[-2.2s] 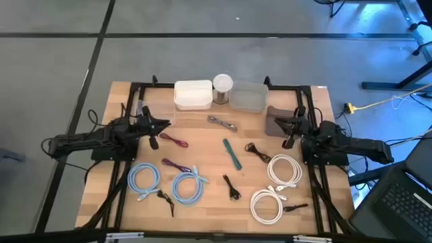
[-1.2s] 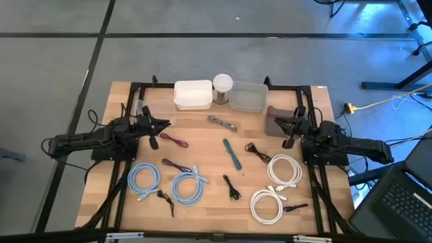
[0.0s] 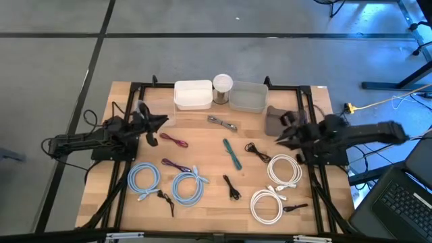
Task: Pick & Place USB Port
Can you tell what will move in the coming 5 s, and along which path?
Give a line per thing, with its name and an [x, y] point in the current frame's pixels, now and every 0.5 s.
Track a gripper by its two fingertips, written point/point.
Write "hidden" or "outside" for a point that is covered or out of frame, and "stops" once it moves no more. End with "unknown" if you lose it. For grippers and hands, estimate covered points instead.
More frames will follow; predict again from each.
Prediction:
grey bundled cable: [222, 124] [222, 124] [222, 124] [222, 124] [222, 124] [222, 124] [222, 123] [222, 123] [206, 129] [201, 130] [196, 130]
robot's left gripper: [168, 116]/[168, 117] [168, 122]/[168, 123] [167, 127]/[166, 128] [167, 127]/[166, 128] [167, 127]/[166, 128] [167, 127]/[166, 128] [167, 127]/[166, 128] [167, 127]/[167, 129] [170, 127]/[169, 131] [174, 122]/[172, 133] [191, 124]/[189, 137]
robot's right gripper: [273, 145]/[272, 143] [232, 131]/[233, 129] [225, 126]/[226, 125] [223, 127]/[224, 123] [224, 125]/[226, 120] [224, 126]/[226, 121] [226, 127]/[226, 127] [229, 127]/[229, 126] [206, 135]/[206, 135] [200, 134]/[200, 133] [200, 132]/[200, 132]

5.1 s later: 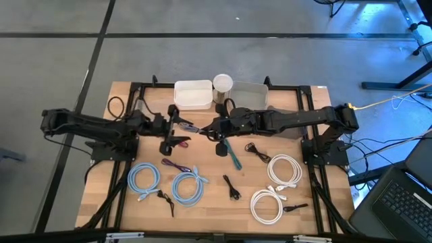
grey bundled cable: [195, 130] [196, 129] [197, 126] [194, 101] [192, 86] [195, 91] [195, 95] [195, 100] stops
robot's left gripper: [195, 125]/[192, 138] [203, 126]/[203, 129] [199, 125]/[199, 126] [197, 88]/[197, 89] [200, 82]/[200, 83] [200, 88]/[200, 88] [199, 88]/[199, 89] [199, 87]/[202, 92] [198, 81]/[200, 87] [186, 114]/[184, 123] [180, 138]/[174, 148]
robot's right gripper: [200, 132]/[200, 131] [203, 131]/[203, 130] [226, 126]/[228, 119] [251, 119]/[254, 113] [249, 118]/[252, 112] [251, 123]/[254, 117] [251, 124]/[254, 118] [251, 124]/[254, 118] [252, 124]/[254, 119] [253, 137]/[255, 131] [257, 151]/[260, 145]

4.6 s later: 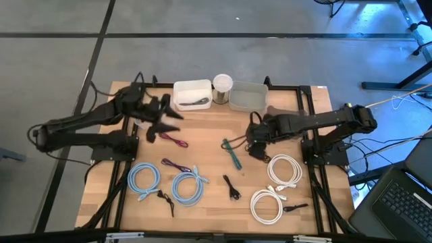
black bundled cable: [258, 153] [258, 153] [258, 152] [251, 145] [246, 133] [247, 119] [248, 105] [249, 100] stops
robot's left gripper: [183, 121]/[179, 131] [180, 140]/[174, 150] stops
robot's right gripper: [255, 143]/[258, 137] [258, 152]/[260, 146] [260, 157]/[262, 152] [252, 156]/[252, 156] [247, 118]/[247, 118] [258, 88]/[258, 88] [252, 98]/[252, 98] [252, 104]/[253, 102] [255, 103]/[258, 98] [260, 130]/[263, 125] [274, 169]/[277, 164]

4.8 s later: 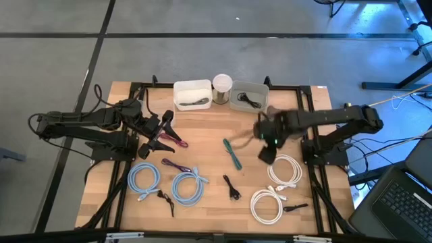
white coiled cable: [284, 171] [285, 171] [285, 171] [286, 149] [287, 127] [290, 111] [291, 110] [289, 116] [288, 120] stops
robot's right gripper: [267, 157]/[269, 152] [270, 179]/[273, 174] [271, 174]/[275, 170] [259, 169]/[260, 169] [272, 141]/[272, 141] [282, 115]/[282, 115] [282, 117]/[282, 117] [277, 122]/[277, 122] [275, 125]/[278, 122] [265, 123]/[269, 119] [257, 146]/[258, 141]

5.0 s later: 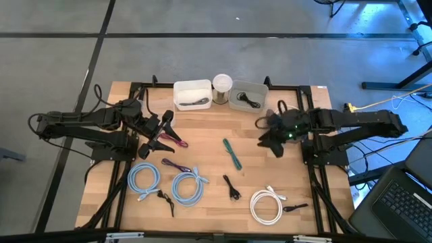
maroon bundled cable: [174, 140] [174, 140] [174, 140] [174, 140] [174, 140] [174, 140] [174, 141] [173, 140] [163, 119] [157, 109] [157, 110]
robot's left gripper: [181, 141]/[175, 151] [181, 141]/[175, 151] [181, 139]/[175, 148] [182, 135]/[176, 144] [185, 126]/[185, 135] [179, 131]/[178, 139] [176, 135]/[175, 142] [176, 140]/[176, 140] [162, 117]/[162, 117] [157, 106]/[157, 107] [159, 111]/[159, 111]
robot's right gripper: [257, 146]/[258, 141] [247, 169]/[247, 163] [239, 179]/[238, 172] [234, 163]/[234, 156] [234, 143]/[235, 136] stops

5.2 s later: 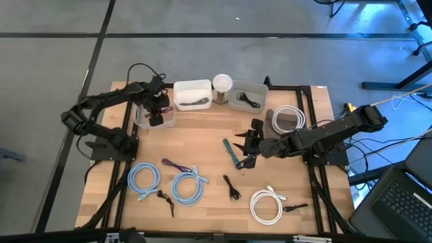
light blue coiled cable: [144, 180] [144, 180] [144, 180] [144, 180] [144, 180] [144, 180] [144, 180] [146, 179] [151, 178] [166, 173] [181, 167]
robot's left gripper: [160, 113]/[160, 113] [156, 113]/[157, 116] [153, 104]/[156, 109] [167, 137]/[167, 142] [162, 167]/[161, 173] [152, 164]/[150, 170] [150, 164]/[148, 170] [150, 164]/[149, 166] [152, 161]/[152, 162] [168, 155]/[168, 156] [187, 147]/[187, 149]

